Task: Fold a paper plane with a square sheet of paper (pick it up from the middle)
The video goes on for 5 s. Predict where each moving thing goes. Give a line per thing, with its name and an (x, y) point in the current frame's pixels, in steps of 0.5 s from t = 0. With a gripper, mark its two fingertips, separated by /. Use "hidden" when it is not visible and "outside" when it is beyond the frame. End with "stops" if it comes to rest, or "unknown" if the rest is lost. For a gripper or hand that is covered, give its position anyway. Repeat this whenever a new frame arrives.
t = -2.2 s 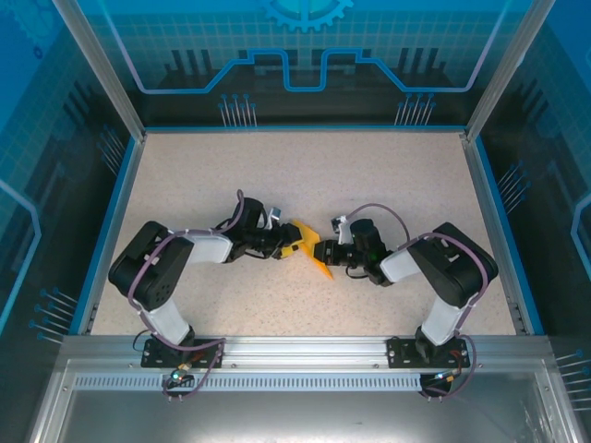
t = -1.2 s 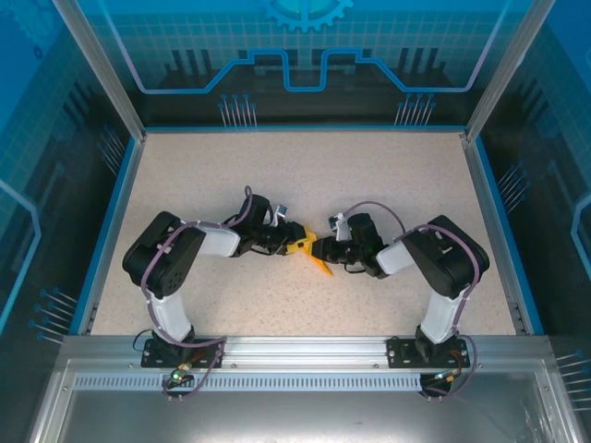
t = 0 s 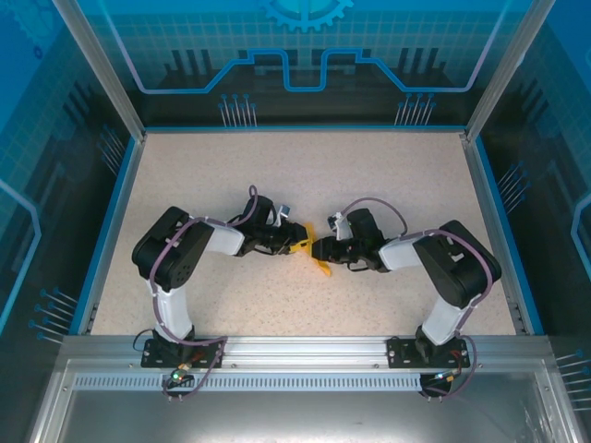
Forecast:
robot's right gripper: (310, 252)/(316, 253) (317, 251)/(328, 249) (309, 261)/(318, 255) (314, 258)/(318, 255) stops

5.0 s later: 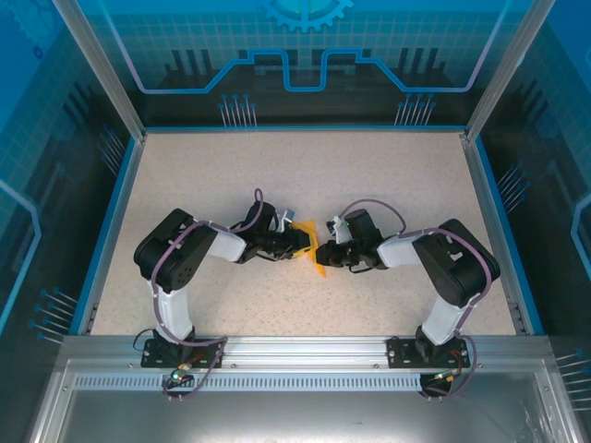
robot's right gripper: (315, 259)/(316, 259) (314, 260)/(315, 260) (313, 260)/(316, 260) (315, 260)/(318, 260) (319, 265)/(321, 266) (318, 267)/(322, 267) (322, 268)/(323, 268) (321, 271)/(322, 271) (322, 263)/(325, 263) (315, 265)/(316, 265) (316, 266)/(318, 266)

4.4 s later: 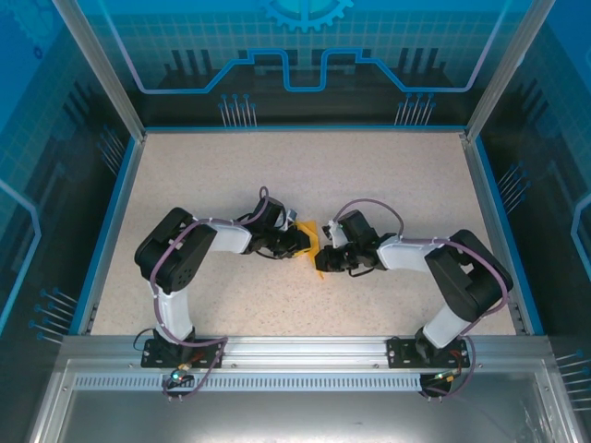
robot's right gripper: (315, 265)/(317, 265) (316, 265)/(318, 265) (316, 270)/(318, 270) (319, 267)/(325, 267) (317, 269)/(318, 269) (314, 271)/(314, 271) (314, 262)/(316, 262) (309, 267)/(310, 267) (311, 271)/(312, 271) (313, 276)/(314, 276) (320, 285)/(321, 285)

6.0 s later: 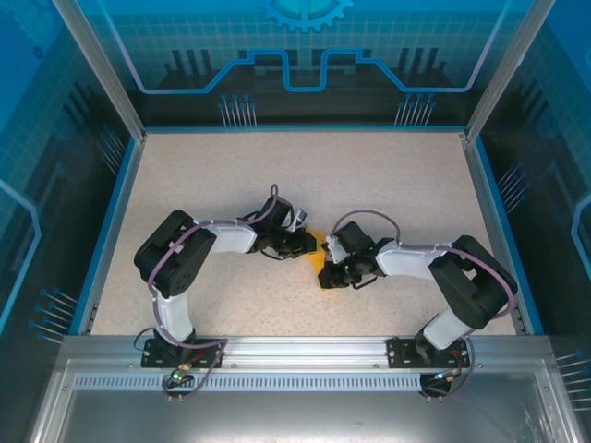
robot's left gripper: (313, 252)/(317, 251) (311, 252)/(315, 251) (311, 252)/(314, 251) (311, 252)/(314, 251) (311, 252)/(314, 251) (311, 253)/(314, 252) (311, 253)/(314, 251) (311, 253)/(314, 251) (311, 253)/(314, 251) (312, 251)/(315, 250) (320, 264)/(323, 264)
robot's right gripper: (321, 284)/(322, 284) (321, 284)/(322, 284) (323, 286)/(325, 286) (332, 297)/(333, 297) (318, 271)/(320, 271) (313, 271)/(315, 271) (319, 281)/(320, 281) (329, 293)/(330, 293) (320, 273)/(321, 272) stops

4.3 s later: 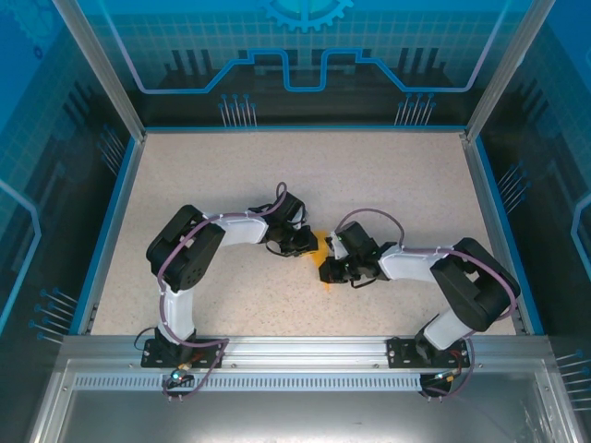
robot's left gripper: (311, 252)/(315, 251) (315, 257)/(319, 256) (319, 265)/(322, 265) (316, 255)/(319, 255) (306, 239)/(308, 238) (289, 221)/(292, 220) (272, 213)/(287, 210) (290, 237)/(322, 235) (303, 251)/(331, 253) (303, 250)/(322, 250) (313, 250)/(315, 250)
robot's right gripper: (321, 276)/(322, 276) (322, 276)/(322, 276) (322, 277)/(322, 277) (325, 277)/(325, 277) (325, 276)/(325, 276) (326, 277)/(326, 277) (324, 261)/(339, 261) (362, 244)/(388, 251) (374, 252)/(400, 262) stops

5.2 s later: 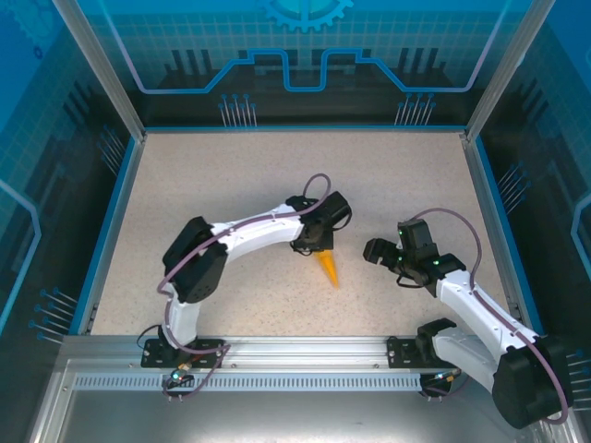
orange folded paper: (322, 249) (328, 234) (331, 250) (330, 253) (329, 255) (329, 255) (329, 256) (329, 253) (331, 243) stops
robot's left gripper: (314, 245)/(314, 245) (317, 228)/(317, 228) (320, 244)/(320, 244) (318, 247)/(318, 247) (317, 249)/(317, 249) (317, 249)/(317, 249) (317, 250)/(317, 250) (313, 251)/(318, 249) (260, 230)/(286, 219) (242, 238)/(270, 226) (242, 239)/(270, 227)
robot's right gripper: (369, 251)/(394, 261) (358, 241)/(379, 250) (331, 251)/(345, 254) (327, 254)/(343, 257) (320, 262)/(338, 266) (318, 268)/(333, 273) (323, 266)/(335, 269) (330, 267)/(331, 267) (334, 250)/(336, 250) (332, 255)/(336, 254) (331, 255)/(334, 255)

